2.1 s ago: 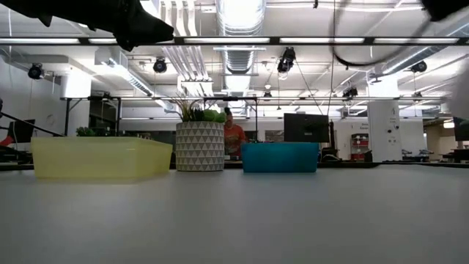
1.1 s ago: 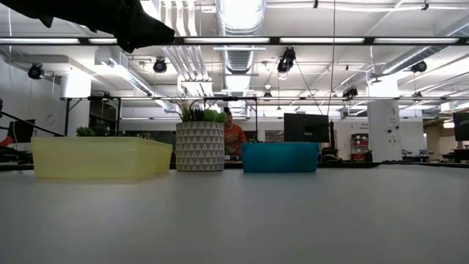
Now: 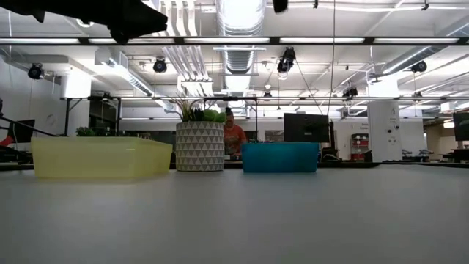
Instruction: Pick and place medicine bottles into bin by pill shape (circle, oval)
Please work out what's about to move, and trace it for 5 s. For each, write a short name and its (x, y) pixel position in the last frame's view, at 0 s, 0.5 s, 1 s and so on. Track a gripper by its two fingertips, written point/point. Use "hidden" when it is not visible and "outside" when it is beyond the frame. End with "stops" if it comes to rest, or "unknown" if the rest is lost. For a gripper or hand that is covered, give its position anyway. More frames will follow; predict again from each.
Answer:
white medicine bottle: hidden hidden hidden hidden (200, 62) (178, 73) (170, 74) (170, 74) (171, 64) (173, 37) (177, 25)
robot's left gripper: (165, 27)/(165, 21) (168, 33)/(168, 27) (169, 36)/(169, 30) (159, 30)/(159, 24) (165, 44)/(165, 38) (157, 71)/(153, 63) (160, 89)/(155, 82) (165, 90)/(162, 85) (165, 88)/(164, 85) (173, 60)/(170, 56) (176, 23)/(172, 15)
robot's right gripper: outside outside outside outside/(224, 3) (209, 62)/(214, 70) (183, 65)/(188, 71) (177, 65)/(182, 71) (178, 65)/(183, 71) (179, 60)/(185, 69) (200, 5)/(204, 17) outside

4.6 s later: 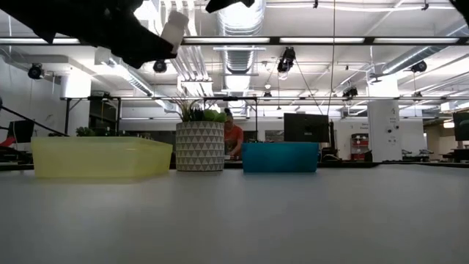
white medicine bottle: (174, 32) (178, 23) (182, 13) (188, 9) (192, 9) (194, 10) (195, 10) (195, 10) (215, 29) (220, 45) (219, 45)
robot's left gripper: (173, 54)/(170, 49) (177, 22)/(173, 15) (185, 19)/(181, 11) (196, 20)/(192, 11) (198, 16)/(194, 7) (202, 18)/(199, 9) (202, 17)/(198, 8) (203, 24)/(197, 8) (189, 34)/(181, 20) (204, 28)/(198, 14) (215, 33)/(212, 21)
robot's right gripper: (205, 1)/(209, 12) outside outside outside outside/(197, 2) outside/(197, 3) outside/(196, 3) outside/(196, 6) (212, 29)/(215, 34) (218, 45)/(221, 50) (218, 45)/(221, 50)

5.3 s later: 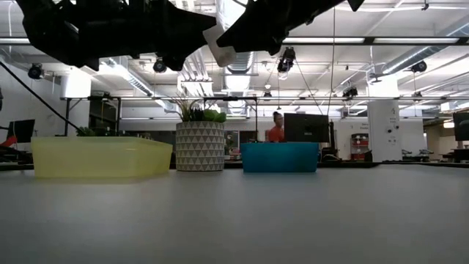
white medicine bottle: (219, 45) (219, 44) (213, 51) (181, 86) (141, 131) (132, 148) (129, 153) (126, 158) stops
robot's left gripper: (215, 33)/(212, 24) (215, 35)/(212, 24) (214, 32)/(212, 26) (176, 88)/(178, 86) (138, 118)/(143, 117) (131, 136)/(136, 136) (128, 142)/(134, 143) (128, 144)/(135, 145) (130, 140)/(139, 141) (141, 113)/(150, 112) (169, 68)/(173, 58)
robot's right gripper: (218, 45)/(221, 50) (216, 41)/(220, 48) (216, 40)/(220, 47) (227, 47)/(234, 55) (226, 51)/(234, 59) (226, 51)/(234, 59) (226, 51)/(234, 59) (226, 51)/(234, 59) (226, 51)/(234, 59) (228, 54)/(235, 61) (238, 52)/(241, 59)

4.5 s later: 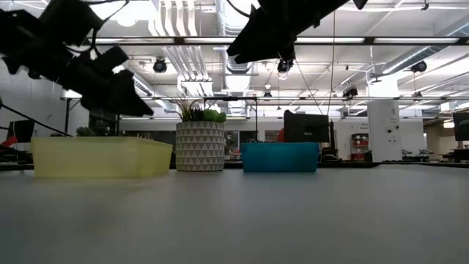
amber pill bottle: hidden hidden hidden hidden hidden hidden hidden hidden hidden (180, 89) (246, 75)
robot's left gripper: (141, 113)/(150, 112) (169, 68)/(173, 58) (160, 61)/(159, 44) (17, 62)/outside outside outside outside outside (44, 81)/(10, 67) (175, 77)/(166, 78) (238, 67)/(236, 68)
robot's right gripper: (228, 54)/(235, 61) (238, 52)/(241, 59) (258, 23)/(258, 31) (266, 5)/(265, 13) (265, 6)/(264, 14) (266, 8)/(265, 16) (266, 10)/(265, 18) (266, 10)/(265, 18) (267, 13)/(266, 23) (273, 30)/(272, 39) (276, 48)/(277, 53)

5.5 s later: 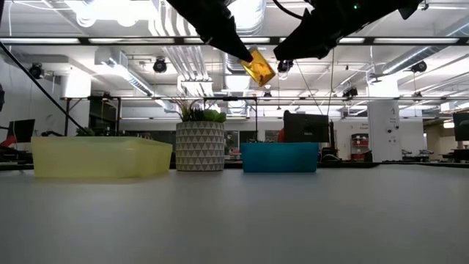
amber pill bottle: (256, 67) (267, 54) (271, 50) (272, 50) (269, 57) (259, 84) (260, 102) (261, 120) (262, 131) (262, 136) (262, 141)
robot's left gripper: (246, 59)/(246, 59) (254, 48)/(255, 47) (259, 42)/(260, 40) (260, 40)/(261, 38) (232, 28)/(229, 25) (205, 14)/(202, 7) (195, 6)/outside (195, 10)/(191, 1) stops
robot's right gripper: (273, 53)/(275, 58) (274, 55)/(276, 58) (274, 55)/(275, 57) (274, 55)/(275, 57) (271, 57)/(274, 60) (259, 93)/(263, 93) (264, 114)/(266, 114) (267, 129)/(268, 129) (266, 130)/(267, 130) (266, 137)/(266, 137) (266, 145)/(266, 144)

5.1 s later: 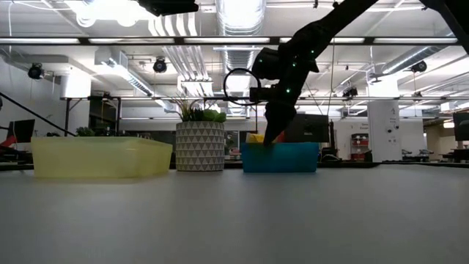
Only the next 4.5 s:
amber pill bottle: (262, 142) (261, 150) (261, 157) (261, 164) stops
robot's left gripper: (195, 8)/(192, 0) (195, 8)/outside (187, 9)/(182, 1) (142, 1)/outside (116, 6)/outside (112, 26)/(111, 26) (112, 40)/(112, 40) stops
robot's right gripper: (266, 145)/(266, 144) (265, 145)/(266, 144) (262, 115)/(263, 115) (287, 57)/(284, 62) (331, 32)/(325, 38) (362, 31)/(356, 34) (376, 12)/(372, 15) (376, 15)/(371, 19) stops

